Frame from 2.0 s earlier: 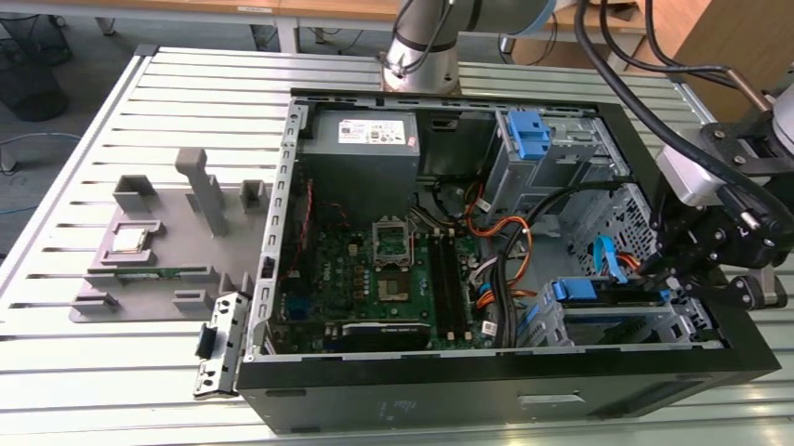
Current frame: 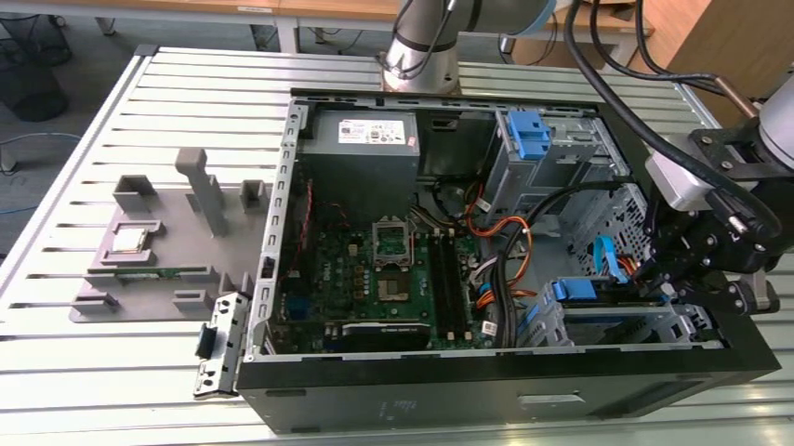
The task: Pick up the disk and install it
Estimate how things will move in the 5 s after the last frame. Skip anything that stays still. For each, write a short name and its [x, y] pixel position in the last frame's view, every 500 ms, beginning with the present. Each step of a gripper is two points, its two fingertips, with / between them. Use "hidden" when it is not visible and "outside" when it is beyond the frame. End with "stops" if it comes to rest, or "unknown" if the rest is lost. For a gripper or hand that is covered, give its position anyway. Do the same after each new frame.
gripper: [648, 283]/[656, 296] [648, 283]/[656, 296] [650, 286]/[654, 293] [651, 284]/[655, 291] [653, 282]/[657, 289] [650, 279]/[654, 286] [647, 275]/[650, 282] stops

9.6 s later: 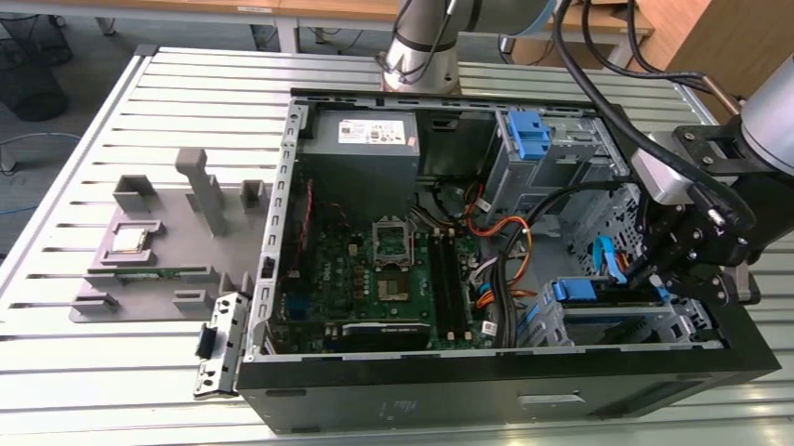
gripper: [640, 281]/[644, 287] [639, 278]/[645, 290] [637, 274]/[647, 294] [641, 270]/[652, 290] [647, 264]/[658, 284] [650, 260]/[661, 281] [651, 260]/[662, 281] [652, 263]/[660, 278] [656, 270]/[656, 270] stops

